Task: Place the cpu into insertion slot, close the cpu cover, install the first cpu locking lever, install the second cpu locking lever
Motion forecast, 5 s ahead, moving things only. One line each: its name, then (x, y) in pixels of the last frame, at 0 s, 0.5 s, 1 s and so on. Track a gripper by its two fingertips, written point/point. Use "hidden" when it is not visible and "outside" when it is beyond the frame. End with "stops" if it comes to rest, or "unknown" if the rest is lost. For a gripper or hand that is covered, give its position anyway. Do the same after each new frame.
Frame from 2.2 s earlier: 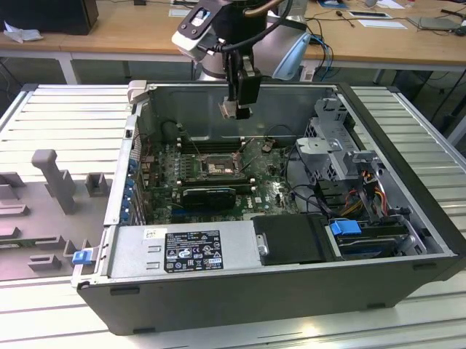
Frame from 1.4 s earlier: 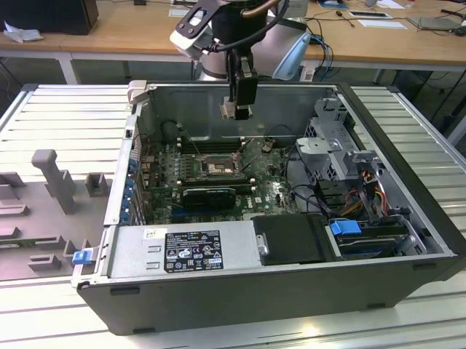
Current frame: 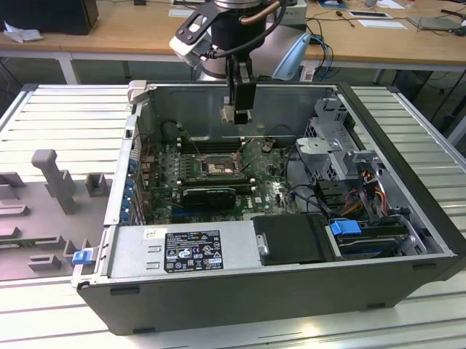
silver CPU chip: (236, 114) (236, 115) (235, 117) (235, 118) (234, 121) (234, 124) (233, 127) (232, 128) (232, 130) (232, 131) (230, 133)
gripper: (240, 124)/(236, 108) (240, 125)/(236, 110) (240, 126)/(236, 111) (240, 128)/(236, 112) (239, 130)/(236, 114) (238, 134)/(234, 118) (237, 135)/(234, 120) (237, 137)/(234, 121) (236, 138)/(233, 123) stops

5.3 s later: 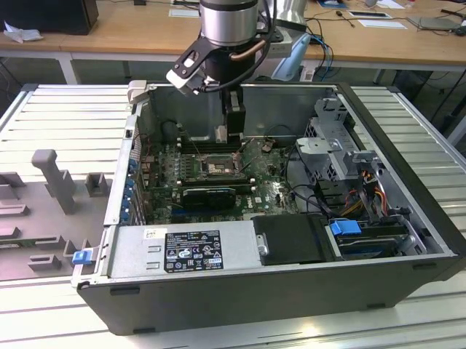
silver CPU chip: (229, 135) (228, 138) (226, 141) (226, 142) (226, 143) (226, 144) (226, 145) (226, 145) (225, 147) (224, 149) (224, 153)
gripper: (234, 143)/(231, 128) (231, 147)/(228, 132) (230, 150)/(228, 134) (230, 151)/(227, 136) (229, 152)/(227, 137) (229, 153)/(227, 137) (229, 153)/(227, 138) (229, 154)/(227, 139) (229, 155)/(226, 140) (227, 158)/(225, 142) (227, 161)/(225, 146)

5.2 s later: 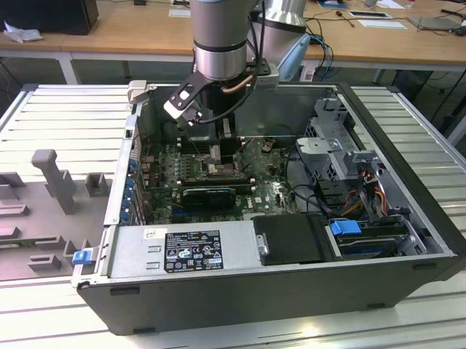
silver CPU chip: (224, 154) (224, 156) (223, 158) (223, 160) (222, 161) (221, 162) stops
gripper: (227, 163)/(224, 147) (226, 166)/(224, 150) (226, 167)/(224, 151) (226, 169)/(224, 153) (225, 170)/(223, 155) (222, 172)/(220, 157) stops

